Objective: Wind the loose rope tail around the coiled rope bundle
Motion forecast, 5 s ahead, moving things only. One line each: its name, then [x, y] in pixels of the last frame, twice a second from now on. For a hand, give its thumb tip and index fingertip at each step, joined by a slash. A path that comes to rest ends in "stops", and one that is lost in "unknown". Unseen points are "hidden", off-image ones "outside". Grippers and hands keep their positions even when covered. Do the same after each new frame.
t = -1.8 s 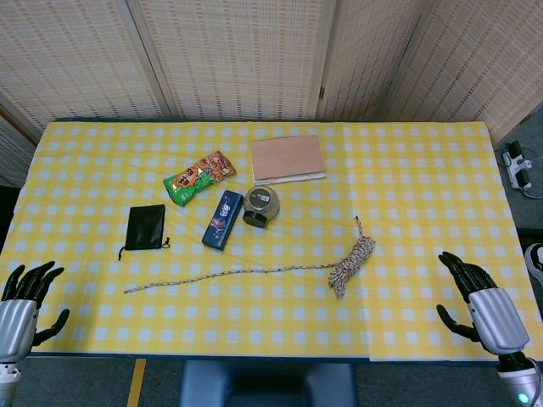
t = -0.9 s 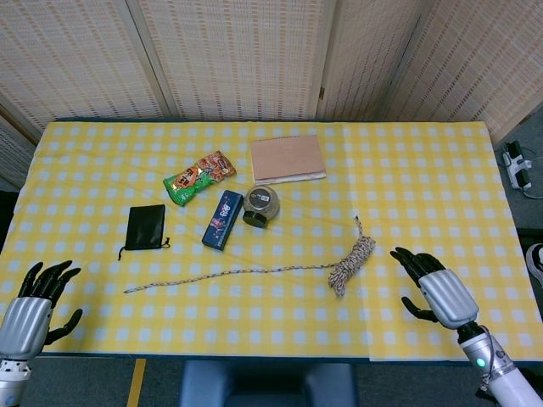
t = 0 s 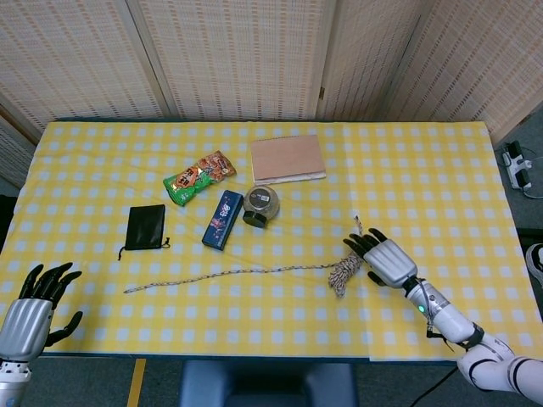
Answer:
coiled speckled rope with tail: [338, 267] [335, 270] [336, 270] [330, 265] [323, 259] [320, 261] [321, 261] [322, 262] [322, 262] [320, 263] [308, 271]
left robot hand: [81, 313]/[81, 273] [81, 313]/[81, 273] [87, 312]/[89, 274] [124, 295]/[133, 266] [156, 289]/[163, 270] [157, 289]/[160, 274] [162, 287]/[165, 275] [165, 286]/[167, 277] [165, 287]/[168, 279] [165, 283]/[166, 276] [166, 269]/[165, 264]
right robot hand: [369, 273]/[344, 241] [361, 270]/[344, 251] [363, 272]/[353, 255] [359, 268]/[351, 250] [352, 264]/[344, 246] [349, 265]/[341, 248] [349, 266]/[342, 248] [350, 267]/[342, 249] [350, 267]/[342, 250] [347, 269]/[340, 251] [334, 277]/[326, 258]

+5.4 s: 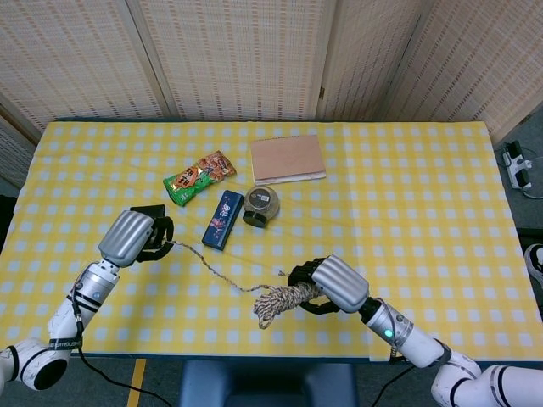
coiled speckled rope with tail: [276, 296] [247, 292] [240, 259] [252, 228] [260, 229] [254, 255] [247, 281] [235, 282] [230, 258] [239, 229] [243, 226]
left robot hand: [171, 244]/[169, 239] [215, 248]/[213, 242] [223, 274]/[222, 268] [188, 271]/[186, 266] [163, 259]/[160, 254] [154, 243]/[152, 237] [163, 228]/[161, 222] [196, 238]/[195, 232] [207, 255]/[206, 249] [187, 261]/[185, 256] [167, 259]/[165, 255]
right robot hand: [300, 304]/[289, 283] [263, 301]/[254, 280] [241, 271]/[241, 248] [257, 243]/[261, 218] [265, 249]/[265, 218] [267, 274]/[260, 240] [265, 299]/[256, 270] [251, 298]/[243, 271] [240, 276]/[240, 247] [244, 249]/[250, 218] [250, 245]/[254, 216]

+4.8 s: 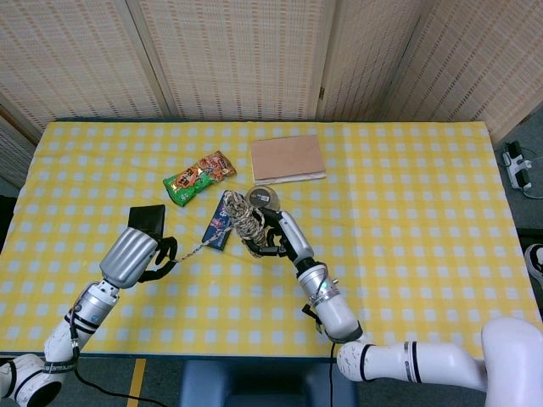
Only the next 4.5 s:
coiled speckled rope with tail: [243, 223] [243, 236] [241, 263] [238, 296] [226, 289] [223, 270] [227, 245] [227, 233] [229, 229] [239, 220]
left robot hand: [175, 262]/[172, 258] [167, 258]/[165, 254] [177, 254]/[176, 250] [190, 242]/[190, 237] [210, 246]/[216, 235] [210, 253]/[218, 241] [203, 256]/[209, 244] [202, 256]/[205, 245] [196, 254]/[202, 240] [187, 256]/[203, 226]
right robot hand: [248, 242]/[254, 213] [254, 253]/[255, 224] [256, 275]/[251, 247] [254, 304]/[243, 279] [240, 298]/[233, 275] [235, 283]/[234, 259] [236, 262]/[240, 239] [235, 250]/[241, 227] [237, 246]/[243, 222] [249, 237]/[254, 213]

